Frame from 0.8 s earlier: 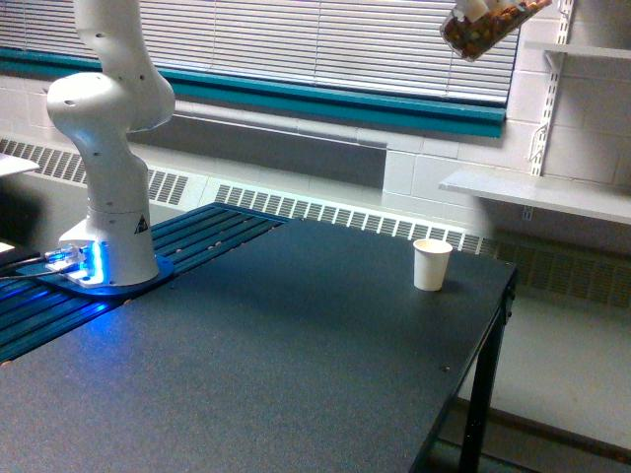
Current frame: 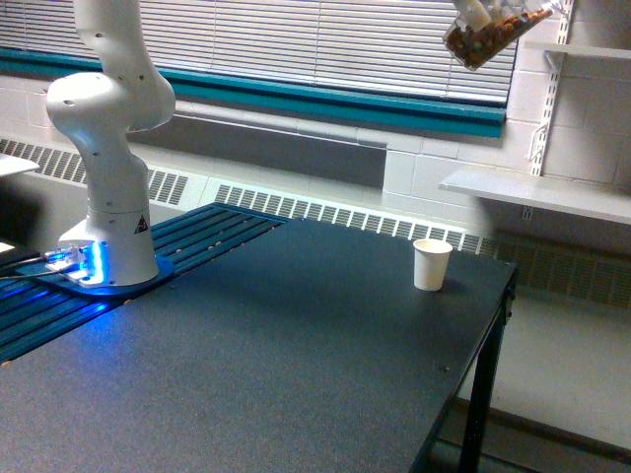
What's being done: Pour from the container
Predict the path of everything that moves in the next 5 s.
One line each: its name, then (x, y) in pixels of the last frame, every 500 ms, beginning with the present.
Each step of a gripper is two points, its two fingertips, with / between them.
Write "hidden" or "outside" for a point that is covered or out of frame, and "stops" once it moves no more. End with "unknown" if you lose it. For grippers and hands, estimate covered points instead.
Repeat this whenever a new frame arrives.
clear plastic cup: (494, 23) (491, 38) (481, 66) (465, 97) (444, 130) (425, 158) (412, 175) (405, 191) (400, 206) (403, 212) (405, 214)
gripper: (497, 25)/(499, 24) (494, 42)/(495, 42) (480, 70)/(480, 70) (461, 105)/(460, 105) (439, 137)/(438, 137) (419, 165)/(418, 165) (407, 183)/(406, 182) (398, 198)/(397, 197) (393, 212)/(392, 211) (396, 219)/(394, 218) (399, 220)/(397, 220)

